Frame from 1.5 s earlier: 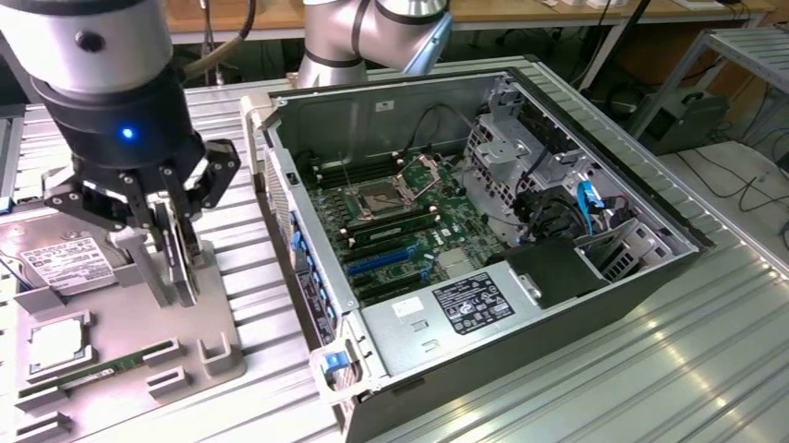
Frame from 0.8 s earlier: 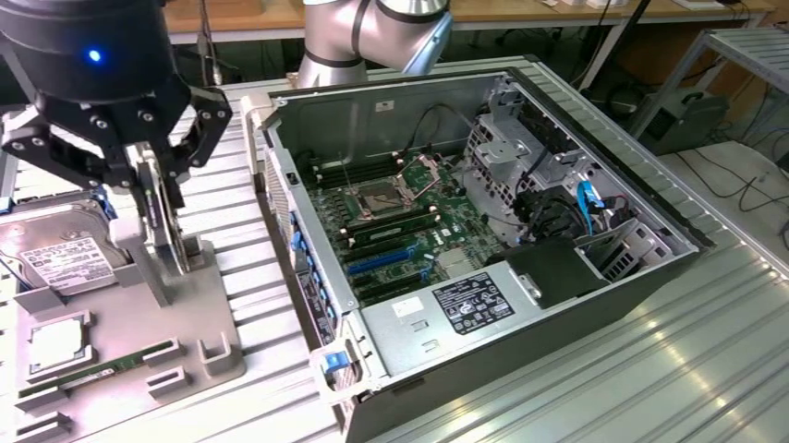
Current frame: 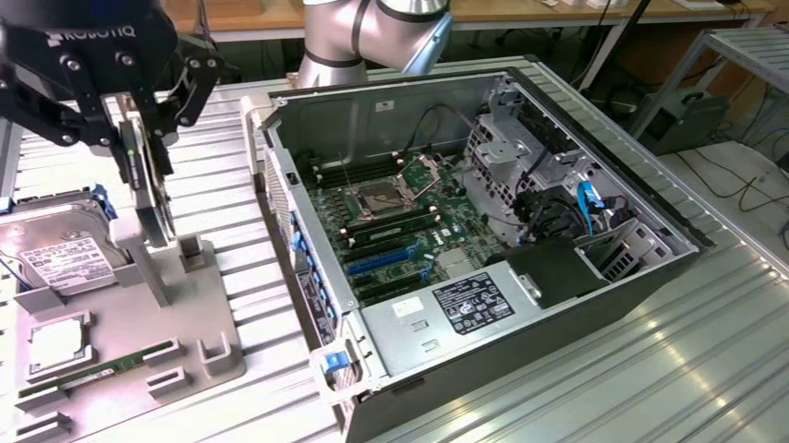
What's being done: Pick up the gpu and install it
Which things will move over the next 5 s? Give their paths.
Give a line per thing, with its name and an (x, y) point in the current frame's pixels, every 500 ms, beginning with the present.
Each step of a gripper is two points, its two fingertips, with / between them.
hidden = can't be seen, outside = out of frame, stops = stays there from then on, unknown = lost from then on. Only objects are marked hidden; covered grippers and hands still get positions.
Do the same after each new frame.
graphics card with black fan: (145, 177) (155, 171) (164, 164) (176, 159) (195, 156) (214, 153) (232, 150) (254, 146) (272, 143) (293, 140) (318, 137)
gripper: (160, 166)/(133, 172) (157, 158)/(130, 163) (169, 156)/(141, 161) (190, 153)/(164, 158) (205, 150)/(179, 155) (222, 148)/(197, 153) (237, 145)/(213, 150) (253, 143)/(230, 148) (270, 140)/(248, 145) (292, 137)/(271, 141) (315, 133)/(295, 137)

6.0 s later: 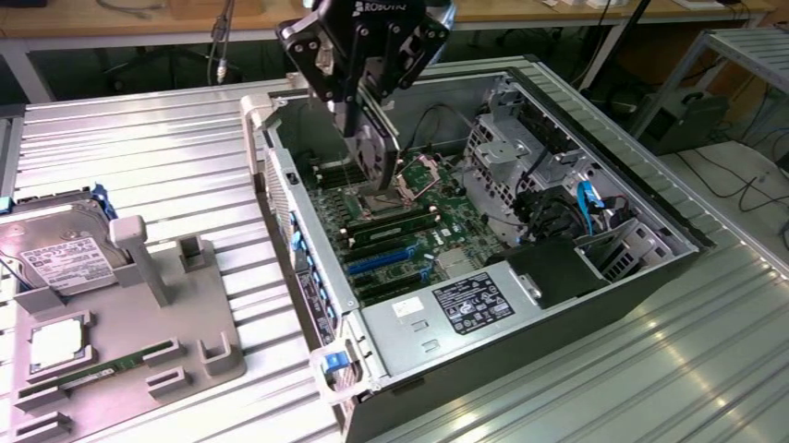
graphics card with black fan: (366, 130) (379, 128) (395, 125) (435, 118) (449, 113) (444, 111) (440, 108) (438, 106) stops
gripper: (365, 126)/(346, 129) (377, 124)/(358, 128) (389, 122)/(371, 126) (441, 114)/(425, 117) (452, 112)/(438, 116) (450, 112)/(438, 118) (448, 111)/(438, 119) stops

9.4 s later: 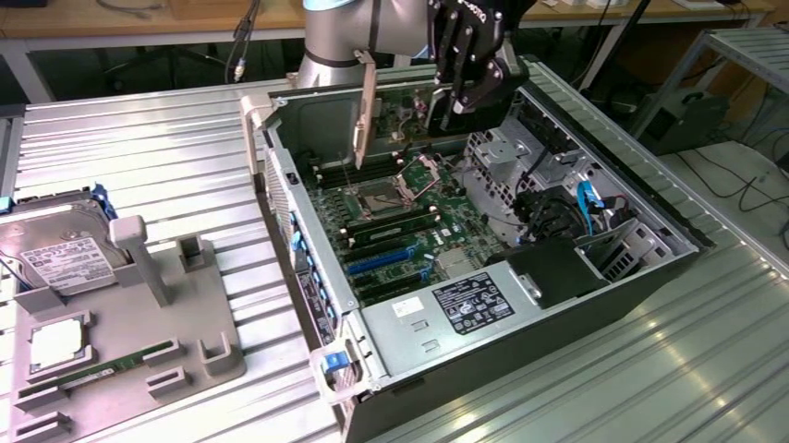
graphics card with black fan: (435, 110) (431, 118) (427, 126) (423, 134) (419, 142) (414, 150) (410, 157) (405, 164) (401, 172) (399, 179) (397, 184)
gripper: (441, 113)/(449, 124) (440, 113)/(449, 125) (437, 117)/(445, 129) (432, 128)/(440, 140) (426, 137)/(434, 149) (423, 144)/(431, 156) (417, 152)/(424, 164) (413, 159)/(421, 171) (411, 164)/(418, 176) (407, 172)/(414, 184) (405, 177)/(412, 189)

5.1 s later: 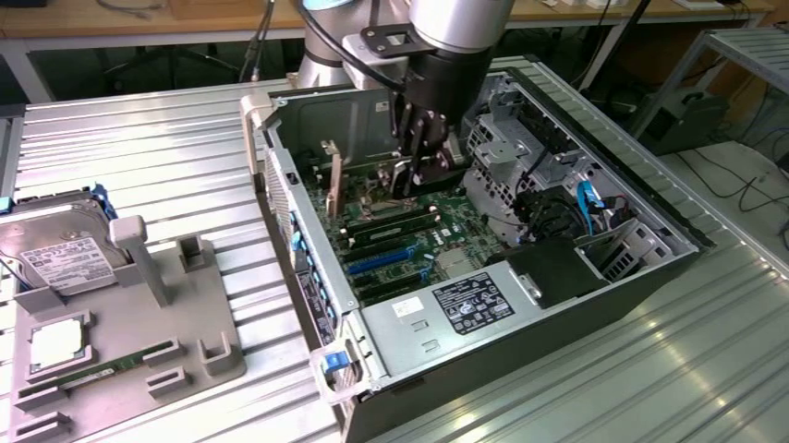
graphics card with black fan: (397, 185) (397, 188) (397, 192) (396, 195) (396, 198) (395, 201) (393, 205) (391, 212) (390, 217) (389, 221) (386, 227)
gripper: (405, 178)/(412, 190) (404, 182)/(411, 194) (402, 188)/(409, 199) (401, 193)/(407, 205) (401, 194)/(407, 205) (401, 196)/(408, 208) (399, 201)/(406, 212) (397, 205)/(404, 217) (396, 210)/(403, 222) (396, 214)/(402, 225) (394, 218)/(400, 230)

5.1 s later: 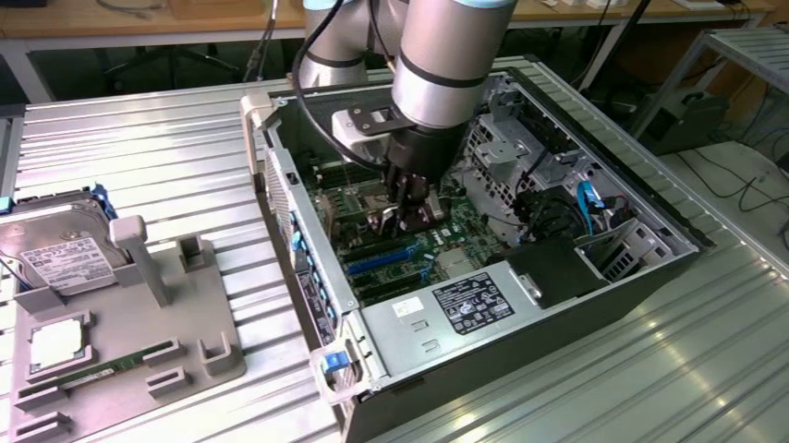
graphics card with black fan: (386, 228) (384, 230) (383, 233) (381, 235) (381, 236) (380, 238) (377, 241) stops
gripper: (394, 220)/(400, 231) (393, 223)/(399, 234) (392, 225)/(398, 237) (390, 228)/(396, 240) (390, 230)/(396, 241) (390, 232)/(396, 243) (387, 236)/(393, 247) (385, 236)/(391, 247) stops

